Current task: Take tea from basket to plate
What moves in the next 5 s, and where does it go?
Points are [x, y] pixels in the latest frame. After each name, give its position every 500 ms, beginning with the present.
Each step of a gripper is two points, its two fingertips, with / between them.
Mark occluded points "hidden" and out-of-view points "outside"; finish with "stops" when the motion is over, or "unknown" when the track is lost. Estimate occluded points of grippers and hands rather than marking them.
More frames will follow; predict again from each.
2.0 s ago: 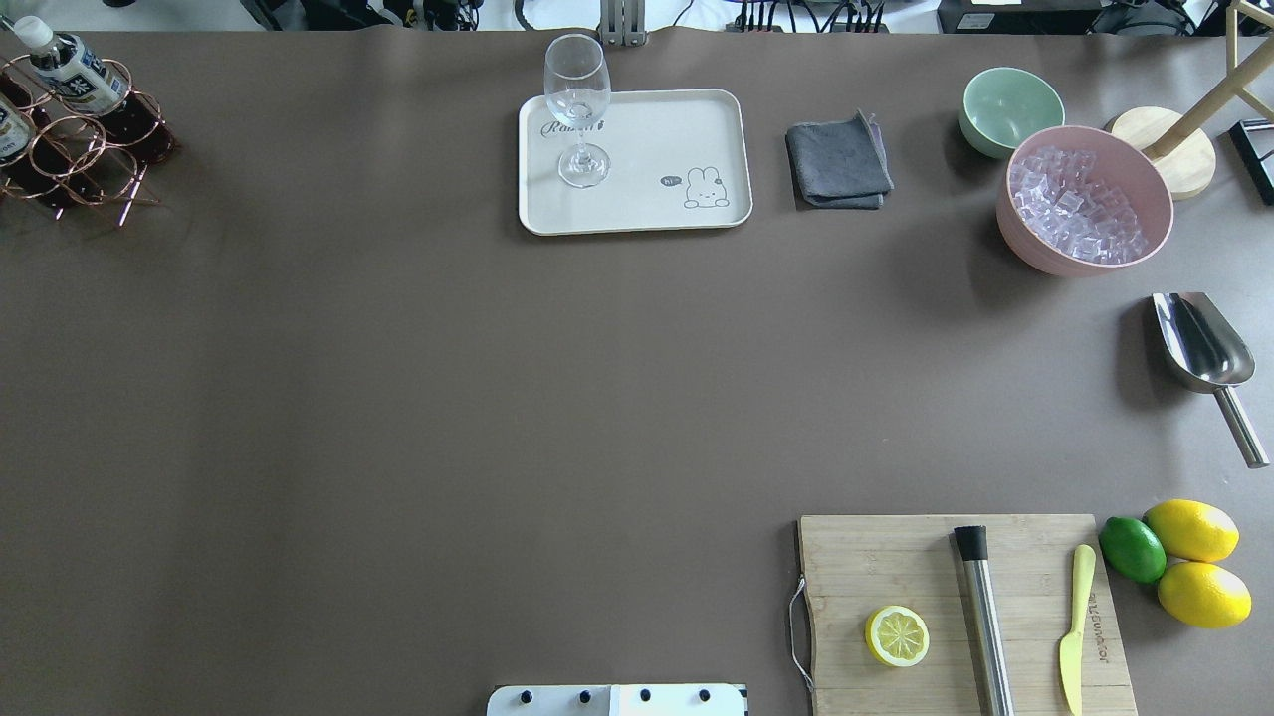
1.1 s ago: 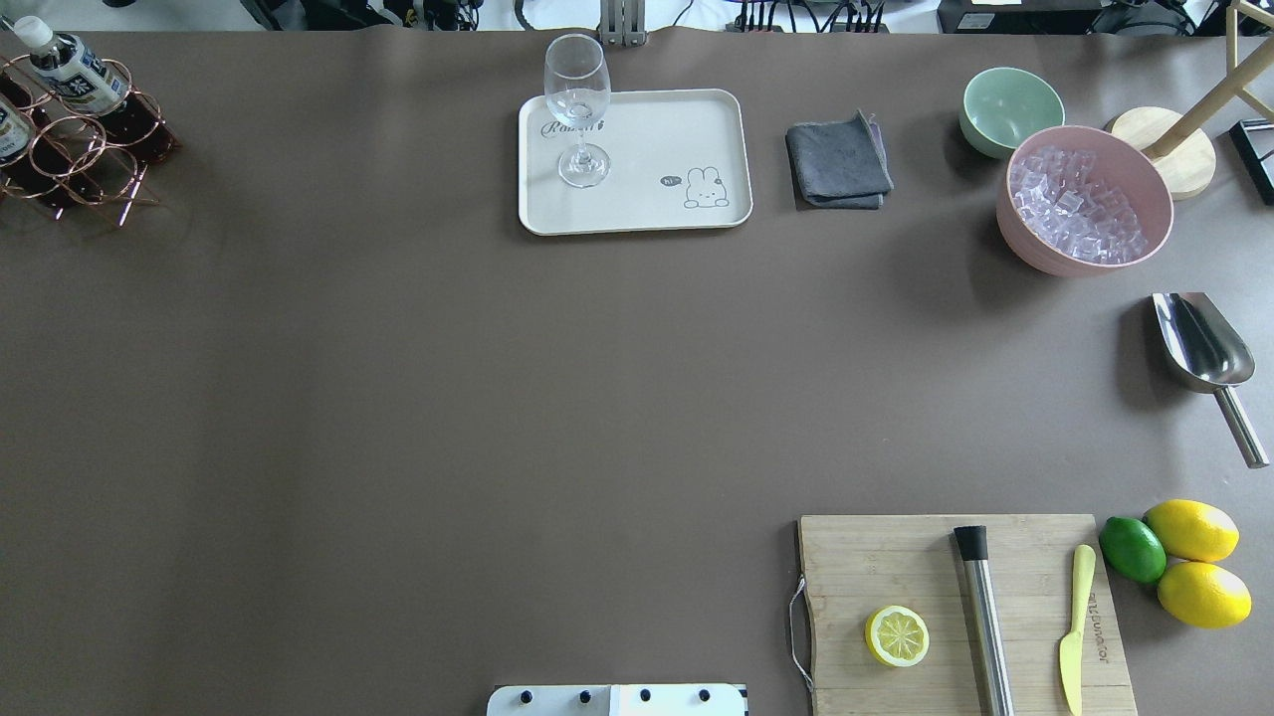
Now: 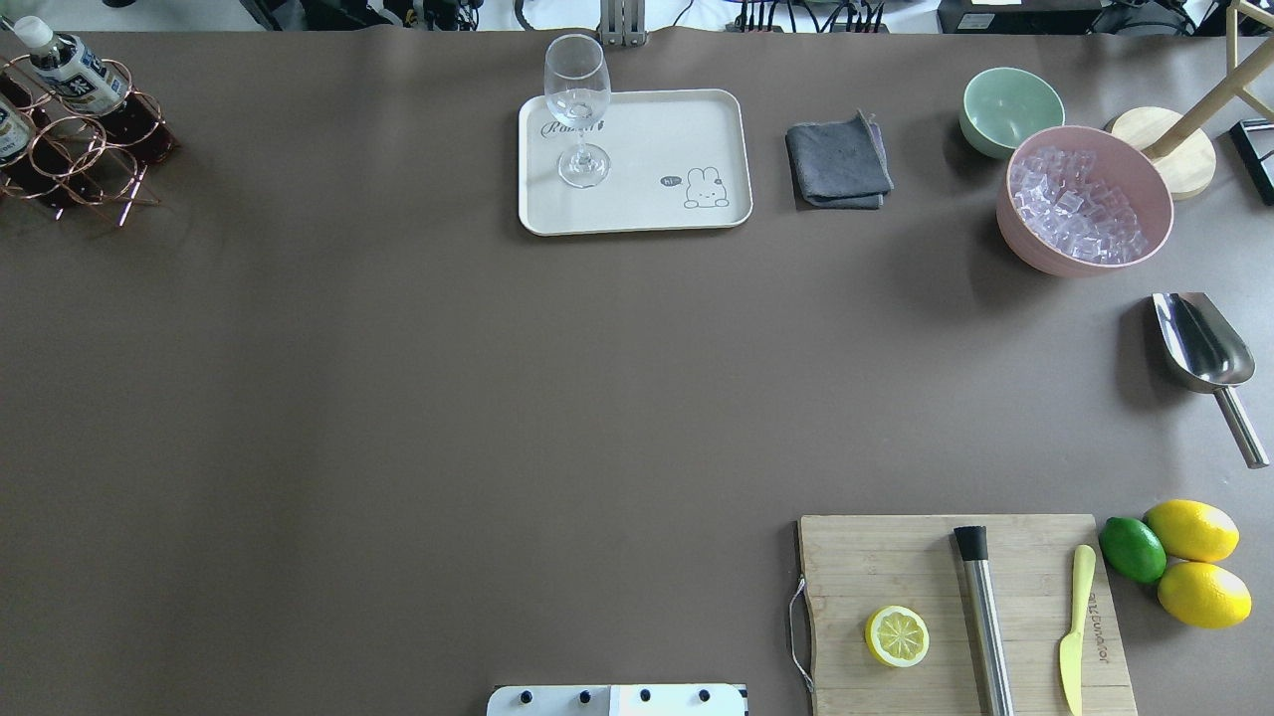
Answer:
robot's right gripper: outside outside outside [1215, 281]/[1264, 261] [1108, 277]/[1144, 242] [1038, 261]/[1066, 215] [973, 215]/[995, 159] [926, 209]/[948, 146] [889, 235]/[913, 171] [879, 259]/[899, 190] [881, 263]/[898, 193]

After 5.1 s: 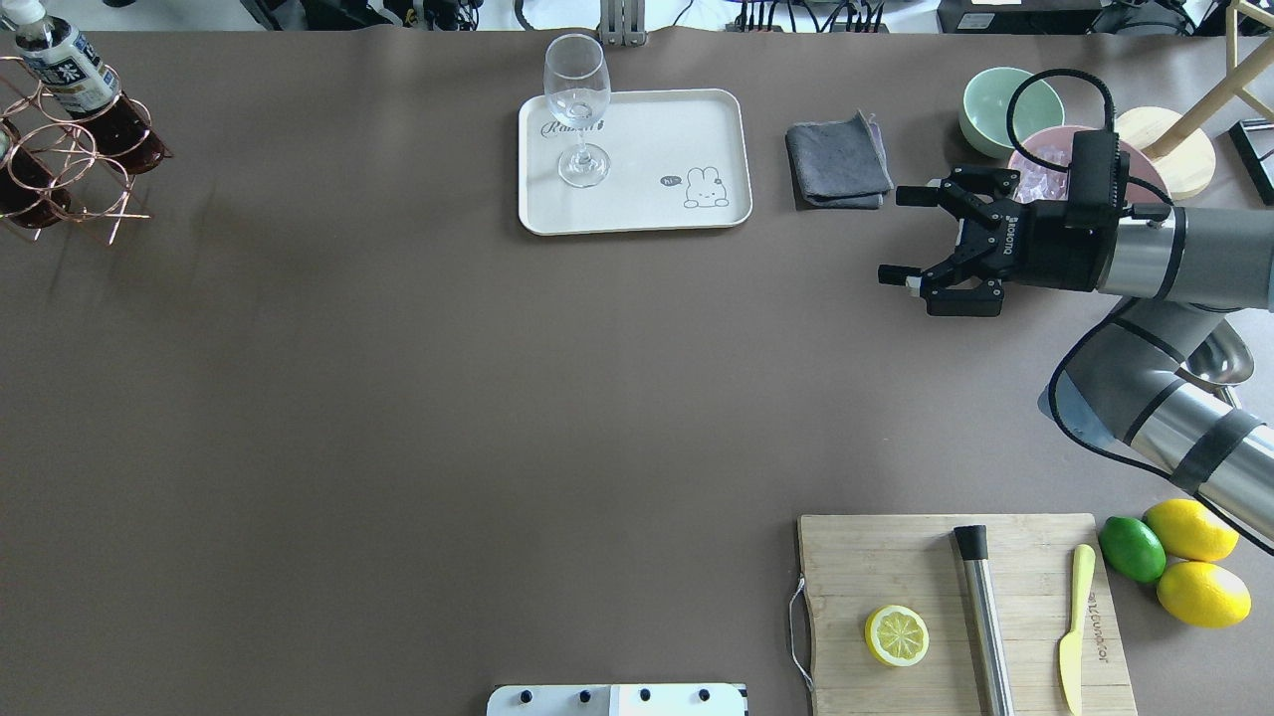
copper wire basket: [40, 139] [129, 231] [291, 280] [428, 323] [505, 380] [588, 418] [621, 409] [629, 421] stops
white-capped tea bottle: [88, 87] [219, 177] [372, 211] [500, 247] [582, 313] [665, 353] [699, 348] [712, 367] stops
white-capped tea bottle: [6, 163] [101, 251] [277, 301] [424, 347] [504, 411] [585, 451] [618, 440] [627, 455] stops
white-capped tea bottle: hidden [58, 191] [200, 245] [325, 291] [408, 343] [493, 378] [526, 362] [541, 373] stops
robot's left gripper: outside outside [161, 123]/[159, 95] [320, 207]/[317, 180] [460, 311]/[458, 284] [553, 343]/[552, 316] [589, 356]/[588, 330] [602, 351]/[600, 325] stops
robot's right gripper: [877, 270]/[893, 198] [821, 352]/[822, 272] [816, 363]/[811, 276] [818, 344]/[814, 251] [819, 338]/[816, 244] [827, 335]/[825, 243] [830, 335]/[828, 245] [829, 335]/[827, 246] [808, 346]/[806, 259] [760, 370]/[755, 284] [724, 380]/[721, 295]

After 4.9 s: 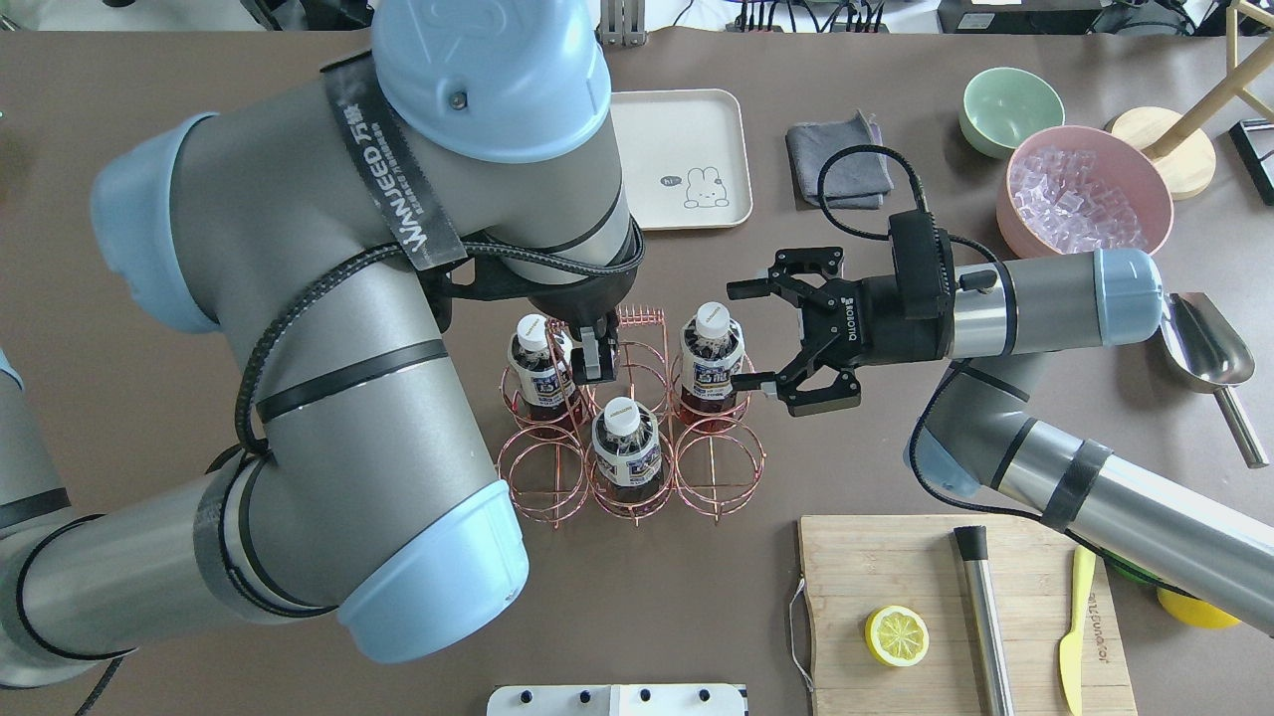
copper wire basket: [629, 422] [629, 422] [629, 422] [629, 422] [631, 420] [631, 423] [629, 419] [637, 413] [639, 412] [603, 380] [544, 329]
white-capped tea bottle: [713, 366] [713, 366] [713, 366] [713, 366] [713, 366] [713, 371] [713, 364] [714, 324] [725, 270] [740, 201] [754, 128]
white-capped tea bottle: [627, 453] [627, 453] [627, 453] [627, 453] [631, 452] [631, 455] [628, 453] [638, 446] [640, 443] [603, 410] [544, 356]
white-capped tea bottle: [541, 372] [541, 372] [541, 372] [542, 372] [543, 372] [545, 374] [541, 372] [541, 375] [540, 376] [504, 343] [446, 290]
robot's left gripper: [605, 349]/[603, 324] [607, 349]/[605, 323] [607, 349]/[605, 323] [605, 348]/[604, 323] [605, 348]/[603, 323] [600, 349]/[598, 324] [597, 346]/[595, 321] [595, 344]/[593, 319] [593, 340]/[591, 315] [584, 330]/[581, 305] [520, 272]/[517, 246]
robot's right gripper: [730, 379]/[726, 294] [712, 374]/[711, 290] [698, 354]/[701, 274] [692, 343]/[696, 275] [688, 329]/[690, 300] [690, 342]/[692, 313] [690, 333]/[692, 304] [692, 286]/[695, 255] [701, 217]/[706, 185] [758, 109]/[766, 77] [773, 24]/[788, 1]

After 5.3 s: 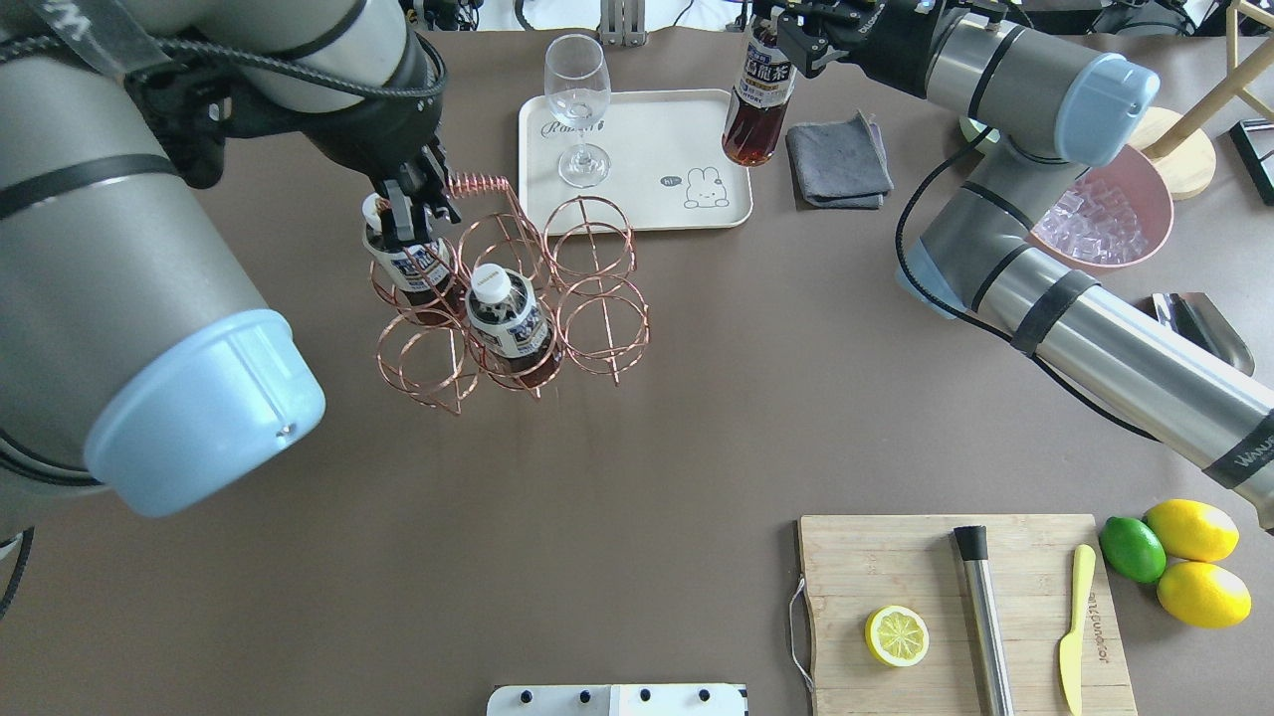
copper wire basket: [512, 300] [358, 250] [209, 193] [101, 139] [77, 126] [53, 113] [49, 112] [57, 121] stops
white-capped tea bottle: [762, 87] [743, 94] [724, 102] [711, 111] [705, 118] stops
white-capped tea bottle: [512, 326] [351, 274] [191, 212] [70, 156] [44, 144] [19, 132] [12, 134] [20, 144] stops
white-capped tea bottle: [414, 261] [274, 203] [134, 142] [34, 95] hidden hidden hidden hidden hidden hidden hidden
robot's left gripper: [442, 219]/[439, 191] [257, 130]/[259, 103] [15, 43]/[20, 18] outside outside outside outside outside outside outside outside
robot's right gripper: outside [736, 4]/outside [708, 22]/[731, 9] [693, 43]/[715, 29] [685, 57]/[708, 43] [682, 64]/[705, 49] [685, 50]/[710, 32] [670, 70]/[722, 30] [692, 41]/outside [734, 39]/outside [780, 95]/[815, 41]

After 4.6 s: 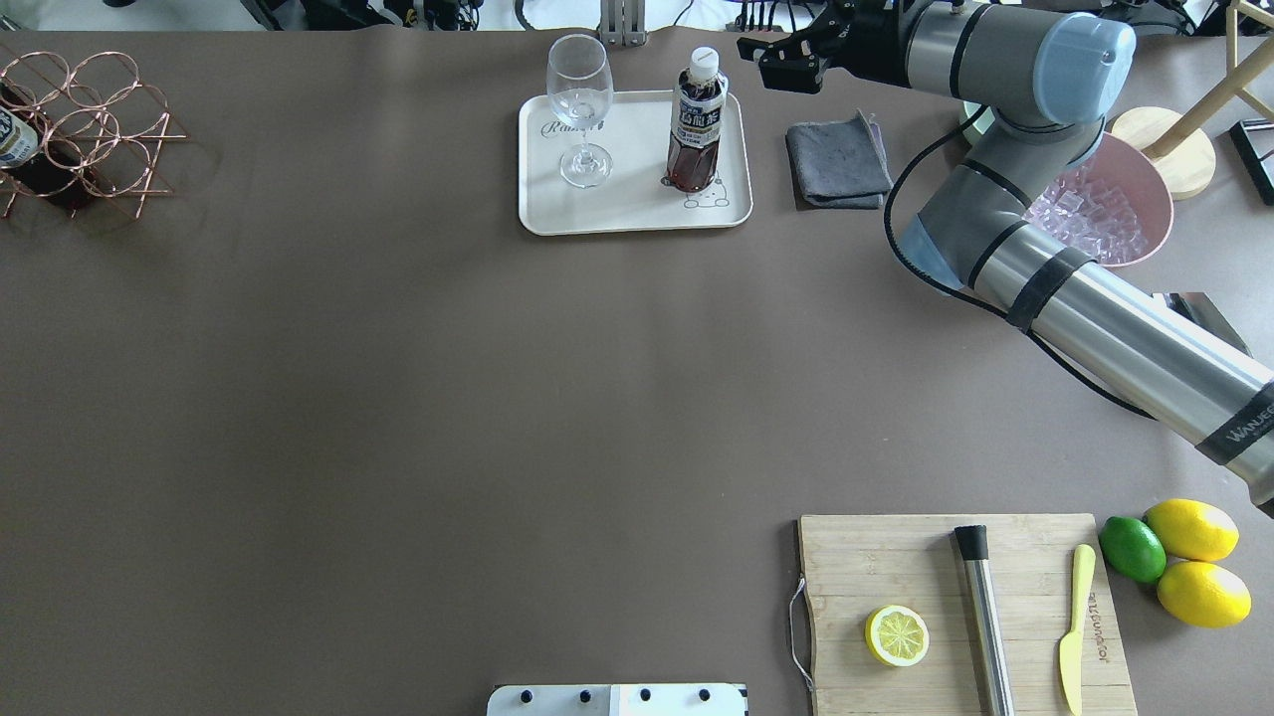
robot's right gripper: [741, 46]/outside [793, 116]/[823, 59] [891, 238]/[890, 170] [1004, 326]/[1004, 265] [1197, 396]/[1212, 345] outside outside outside outside stops

